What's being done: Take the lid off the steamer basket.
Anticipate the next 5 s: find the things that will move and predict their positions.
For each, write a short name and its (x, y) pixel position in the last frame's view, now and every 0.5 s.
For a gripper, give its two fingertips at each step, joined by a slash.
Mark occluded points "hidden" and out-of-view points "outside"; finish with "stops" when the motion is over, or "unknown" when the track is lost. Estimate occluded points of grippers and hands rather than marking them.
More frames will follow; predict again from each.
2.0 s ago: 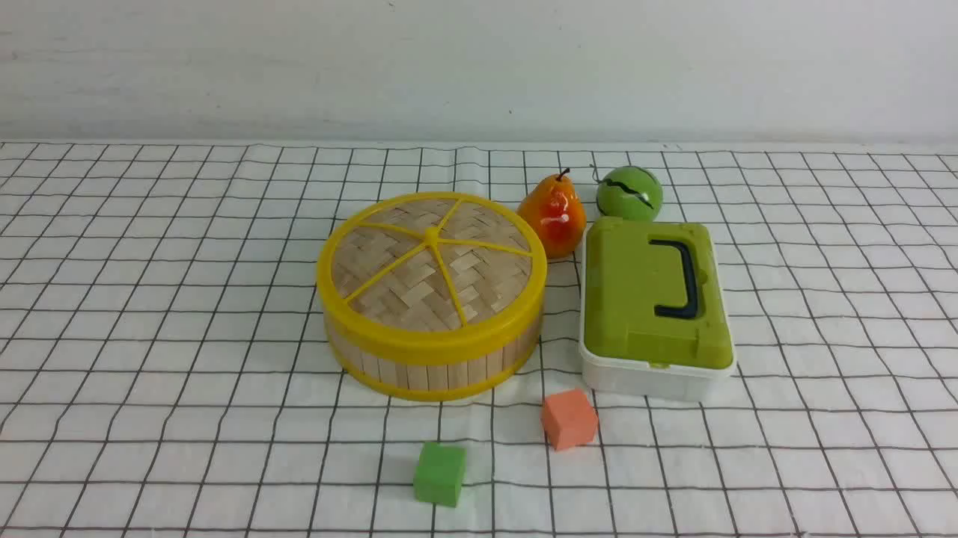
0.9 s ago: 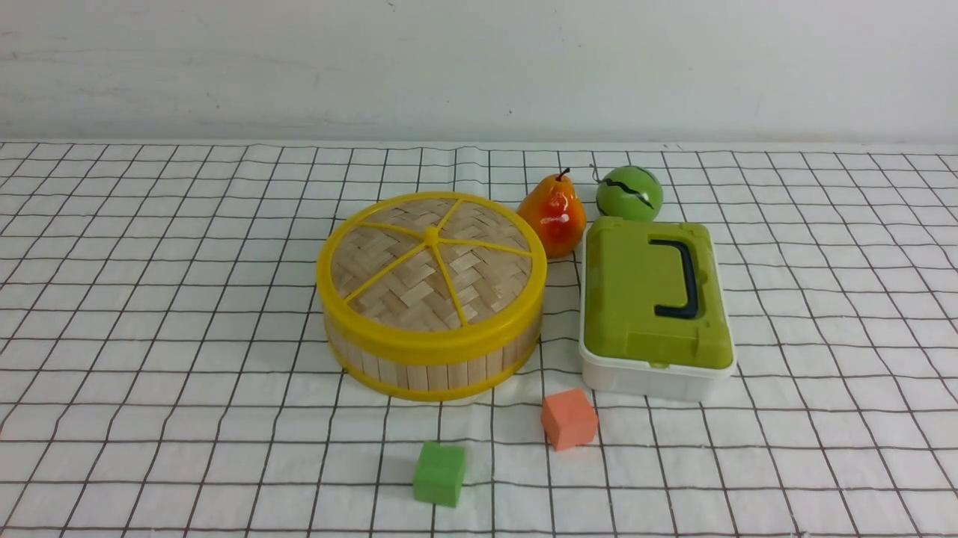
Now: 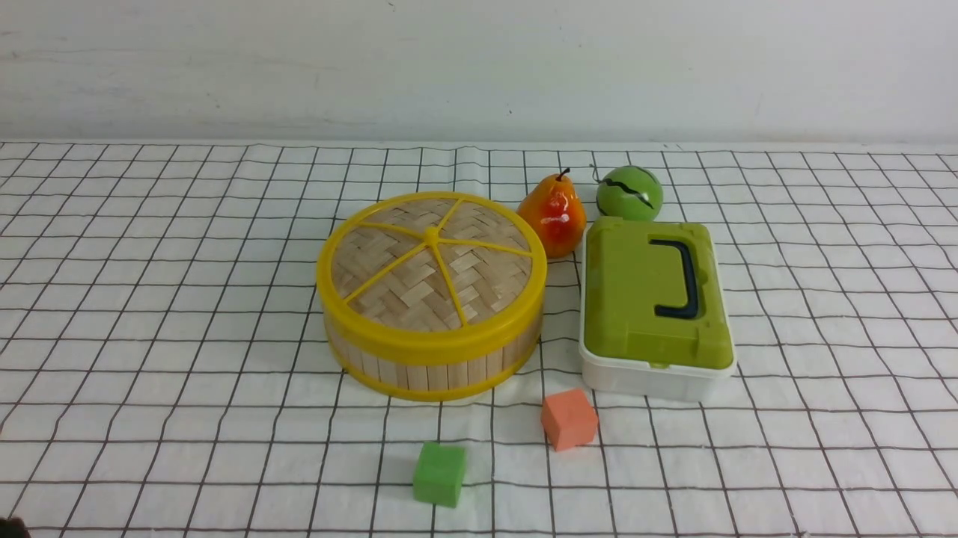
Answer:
yellow-rimmed woven steamer lid: (431, 269) (431, 269) (431, 269) (431, 269) (431, 269) (431, 269) (428, 262) (414, 228) (357, 243) (290, 271) (222, 299)
robot's left gripper: outside outside outside (335, 285)/(335, 285) (399, 166)/(399, 166) (405, 200)/(438, 204) (417, 224)/(447, 230) (419, 216)/(432, 218) outside (148, 247)/(162, 247) (181, 273)/(217, 270)

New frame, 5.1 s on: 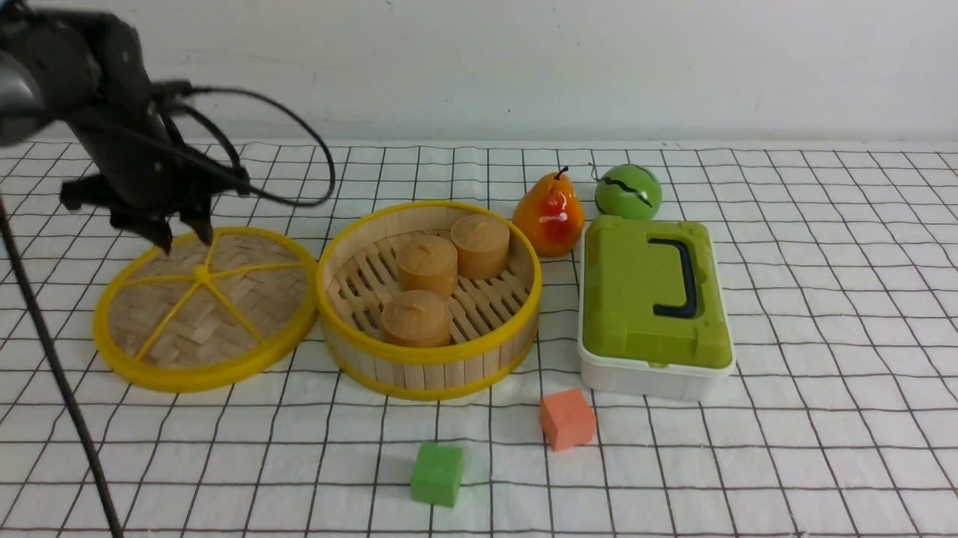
robot's left gripper: (171, 236)/(207, 233) outside outside outside outside outside stops

